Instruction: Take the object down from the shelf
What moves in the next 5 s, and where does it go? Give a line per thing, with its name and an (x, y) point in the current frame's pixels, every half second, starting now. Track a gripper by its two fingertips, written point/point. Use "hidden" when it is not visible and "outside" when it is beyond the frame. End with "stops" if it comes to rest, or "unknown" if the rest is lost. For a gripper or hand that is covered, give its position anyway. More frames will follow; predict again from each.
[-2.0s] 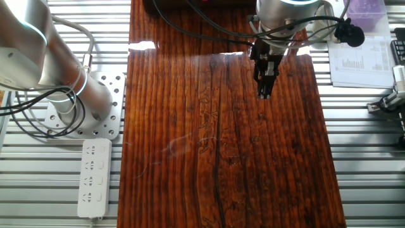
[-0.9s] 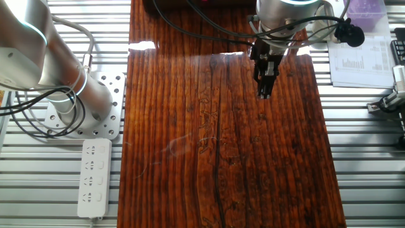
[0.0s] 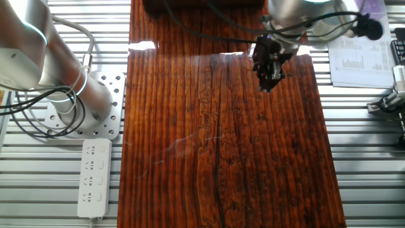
gripper: (255, 70)/(261, 88) (257, 78)/(258, 78) (259, 73)/(259, 73) (260, 63)/(260, 63) (261, 57)/(261, 57) (263, 57)/(263, 57) (262, 57)/(262, 57) (262, 58)/(262, 58) (262, 58)/(262, 58) (262, 58)/(262, 58) (257, 58)/(257, 58)

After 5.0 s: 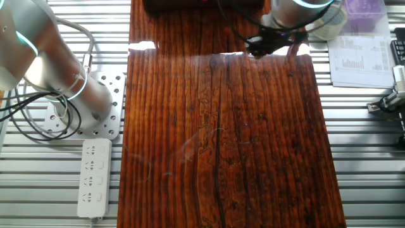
gripper: (256, 58)/(256, 58) (244, 42)/(249, 41) (235, 37)/(251, 34) (233, 36)/(251, 33) (234, 38)/(252, 33) (228, 32)/(245, 27) (218, 21)/(235, 18) (216, 17)/(233, 15) (215, 16)/(232, 14) (205, 14)/(222, 11) (202, 10)/(219, 7)

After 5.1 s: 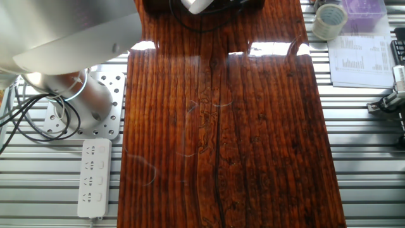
gripper: (202, 10)/(219, 7) (202, 10)/(219, 7) (197, 10)/(218, 6) (197, 5)/(219, 2) (193, 1)/outside outside outside stops

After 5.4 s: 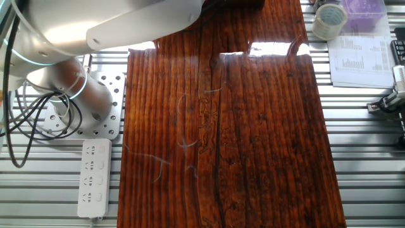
pink and purple toy: hidden hidden hidden hidden hidden hidden (204, 0) (211, 2) (216, 5) (220, 7) (223, 8)
gripper: outside outside outside outside outside outside outside outside (211, 1)/(223, 3) (216, 4)/(228, 8) (221, 3)/(231, 10)

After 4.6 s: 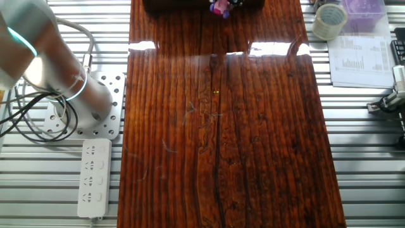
pink and purple toy: (220, 8) (223, 8) (225, 8) (231, 19) (238, 31) (245, 36) (247, 34) (250, 48) (249, 63) (248, 72) (250, 77)
gripper: (216, 4)/(228, 9) (221, 3)/(231, 11) (224, 3)/(230, 12) (230, 9)/(233, 18) (241, 28)/(245, 39) (245, 29)/(251, 39) (246, 26)/(251, 36) (251, 40)/(254, 51) (250, 59)/(255, 71) (249, 65)/(254, 76) (250, 65)/(253, 76)

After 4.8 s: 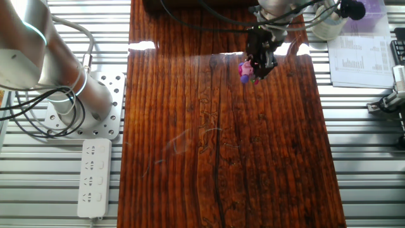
pink and purple toy: (248, 72) (253, 84) (257, 103) (257, 117) (256, 124) (254, 127) stops
gripper: (250, 65)/(254, 76) (256, 76)/(259, 88) (260, 97)/(264, 110) (261, 111)/(265, 124) (260, 117)/(263, 131) (258, 120)/(261, 134) stops

